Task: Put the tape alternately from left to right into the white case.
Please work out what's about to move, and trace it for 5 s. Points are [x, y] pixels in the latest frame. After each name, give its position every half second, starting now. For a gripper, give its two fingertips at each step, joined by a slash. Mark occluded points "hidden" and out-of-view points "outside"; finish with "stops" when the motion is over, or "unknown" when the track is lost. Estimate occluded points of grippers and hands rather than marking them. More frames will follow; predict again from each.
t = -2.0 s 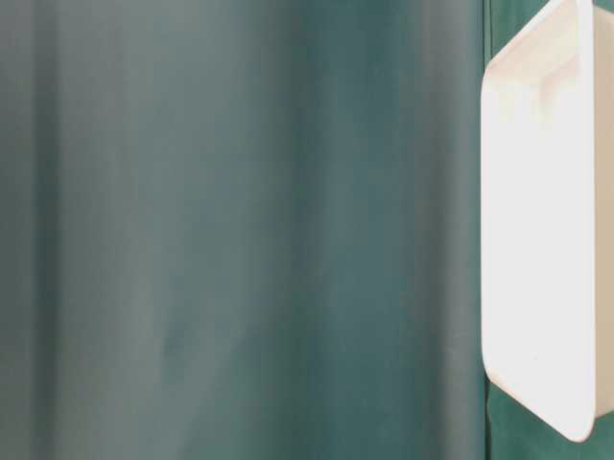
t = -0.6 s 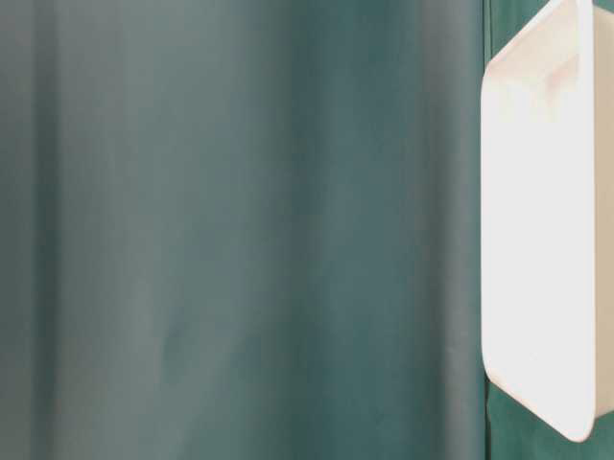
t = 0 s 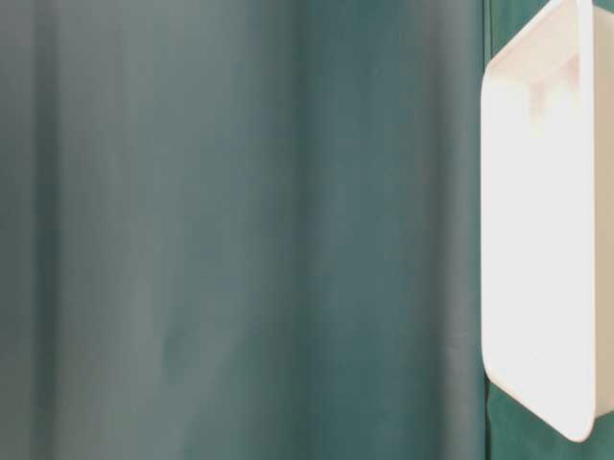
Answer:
robot's left gripper: outside outside outside [469, 449]/outside [472, 451]/outside [472, 451]/outside [472, 452]/outside [472, 452]/outside [472, 452]/outside [473, 453]/outside [477, 455]/outside
robot's right gripper: outside outside/[350, 1] outside/[434, 36] [516, 25]/[482, 65] outside/[500, 50] outside/[549, 28] outside outside outside outside outside

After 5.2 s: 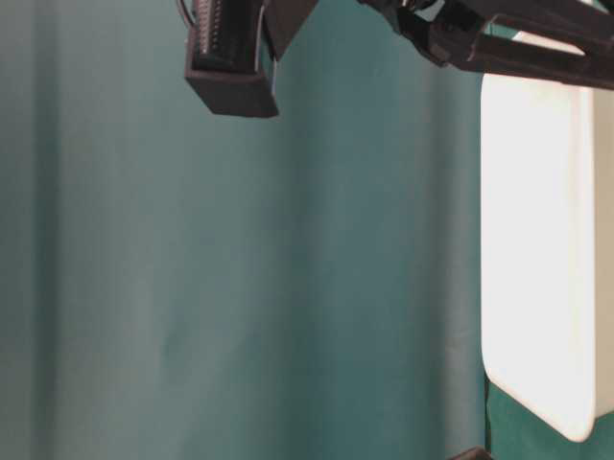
white tape roll: hidden [577, 151] [555, 183] [520, 216] [514, 222] [526, 220] [538, 218] [543, 218] stops
robot's right gripper: outside [577, 138]/[572, 139] [516, 194]/[512, 192] [494, 218]/[490, 214] [492, 220]/[489, 216] [492, 215]/[488, 211] [505, 230]/[476, 198] [508, 224]/[479, 194] [522, 179]/[482, 169] [589, 106]/[527, 135] outside/[553, 104]

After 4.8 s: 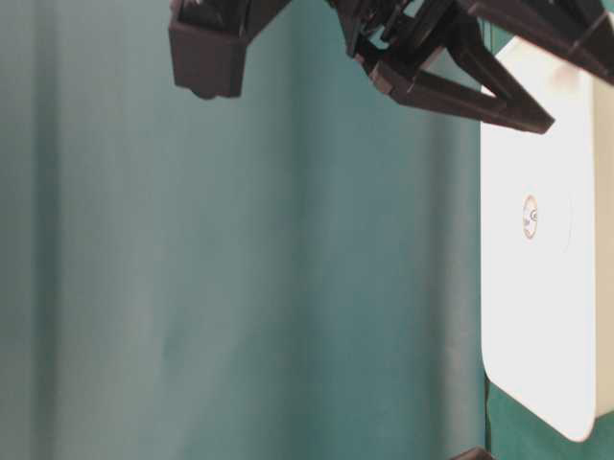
robot's left gripper: [478, 456]/outside [477, 456]/outside outside outside outside outside outside outside outside outside outside
robot's right gripper: outside/[543, 121] outside/[562, 88] outside/[562, 88] outside/[562, 88] outside/[562, 87] outside/[563, 88] outside/[560, 91] stops

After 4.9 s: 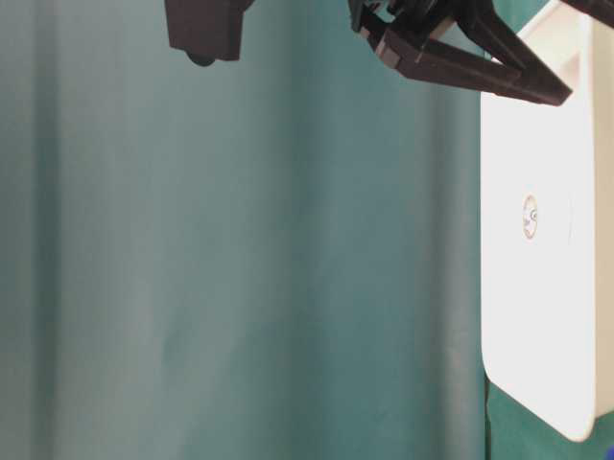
blue tape roll: [612, 457] [576, 445] [504, 382] [499, 342] [505, 328] [507, 328] [516, 323] [542, 313] stops
robot's left gripper: outside outside [505, 379]/[520, 387] [501, 336]/[515, 338] [507, 320]/[520, 319] [510, 320]/[523, 319] [500, 319]/[531, 316] [492, 319]/[541, 317] [467, 317]/[517, 322] [489, 330]/[554, 363] [525, 351]/[605, 409]

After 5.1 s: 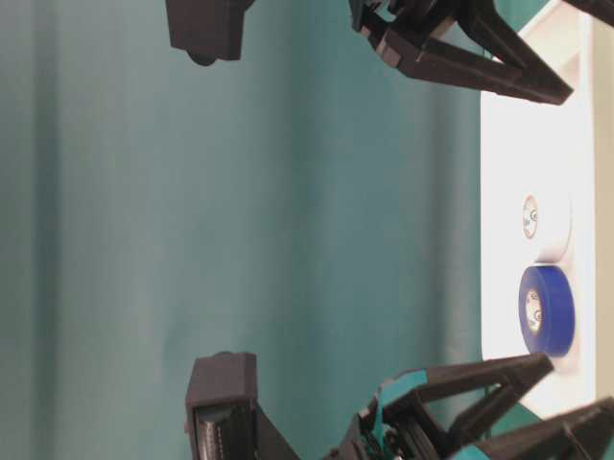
robot's left gripper: [533, 355]/outside [555, 399]/outside [554, 401]/outside [554, 400]/outside [546, 391]/outside [542, 385]/outside [546, 389]/outside [550, 393]/outside [560, 403]/outside stops
robot's right gripper: outside/[561, 91] outside/[562, 90] outside/[572, 80] outside/[611, 49] outside outside outside outside outside outside outside

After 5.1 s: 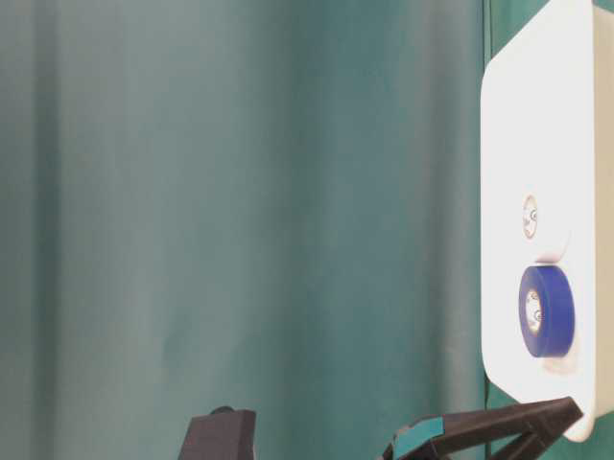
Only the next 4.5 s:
black tape roll: hidden hidden [582, 113] [541, 171] [530, 220] [527, 220] [549, 239] [562, 268] stops
robot's right gripper: outside outside [551, 133]/[545, 136] [514, 183]/[508, 184] [506, 228]/[500, 226] [505, 226]/[500, 225] [515, 224]/[496, 219] [535, 220]/[490, 208] [546, 206]/[499, 197] [559, 137]/[499, 156]

